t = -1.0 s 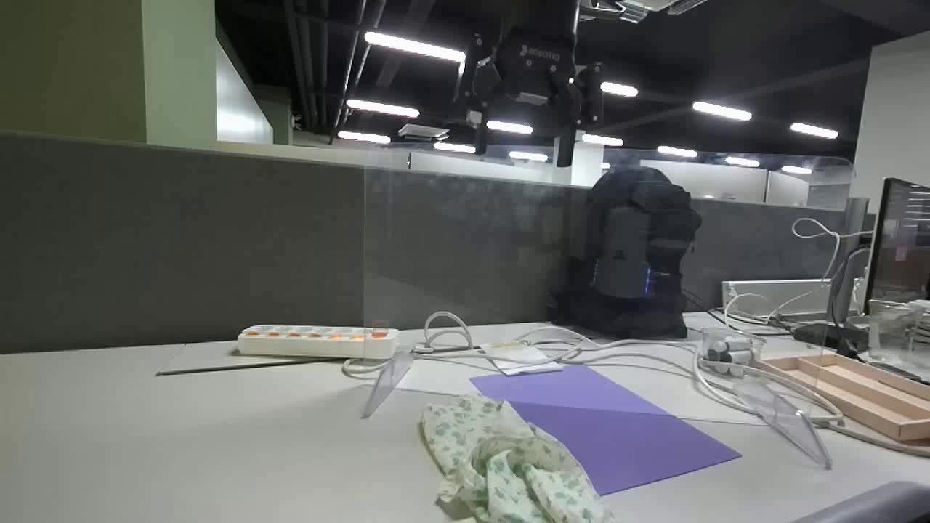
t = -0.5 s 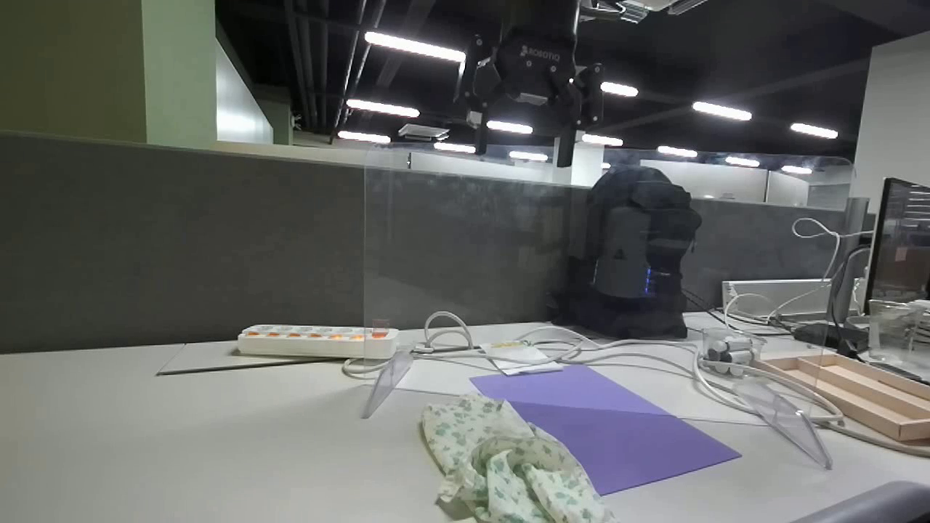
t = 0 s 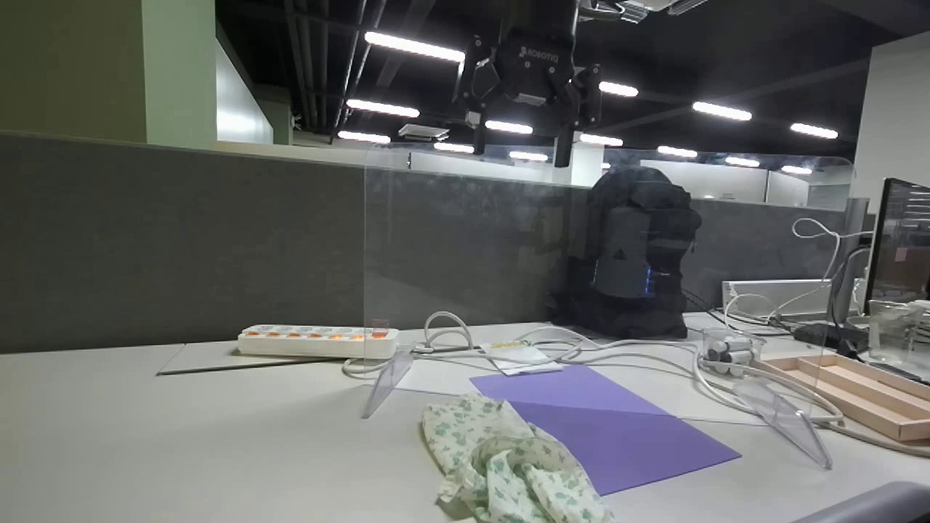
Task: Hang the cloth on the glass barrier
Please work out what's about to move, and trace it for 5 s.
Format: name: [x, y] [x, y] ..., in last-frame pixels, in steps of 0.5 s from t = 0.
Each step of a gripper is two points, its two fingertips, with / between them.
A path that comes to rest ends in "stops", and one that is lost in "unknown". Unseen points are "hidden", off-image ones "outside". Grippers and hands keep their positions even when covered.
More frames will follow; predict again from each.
white cloth with green leaf pattern: [510, 466] [510, 466] [510, 466] [510, 466] [510, 466] [510, 467] [510, 468] [511, 470] [509, 464] [494, 430] [478, 391]
gripper: [558, 166]/[482, 154] [538, 222]/[464, 213] [536, 318]/[465, 317] [546, 351]/[476, 352] [552, 378]/[484, 392] [566, 415]/[499, 437] [546, 446]/[500, 463] [523, 461]/[514, 464] [497, 436]/[496, 436] [460, 323]/[458, 323] [460, 227]/[458, 227]

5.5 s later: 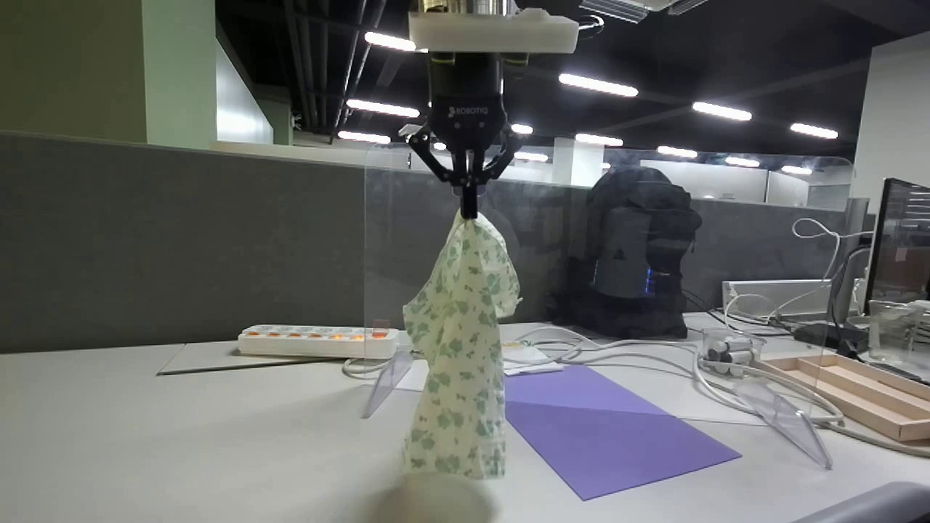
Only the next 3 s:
white cloth with green leaf pattern: [462, 354] [473, 256] [483, 195] [511, 169] [522, 179] [526, 197] [538, 204]
gripper: [468, 216]/[466, 216] [484, 137]/[483, 137] [505, 72]/[504, 72] [541, 63]/[540, 63] [541, 81]/[540, 81] [554, 123]/[553, 123] [563, 138]/[548, 137]

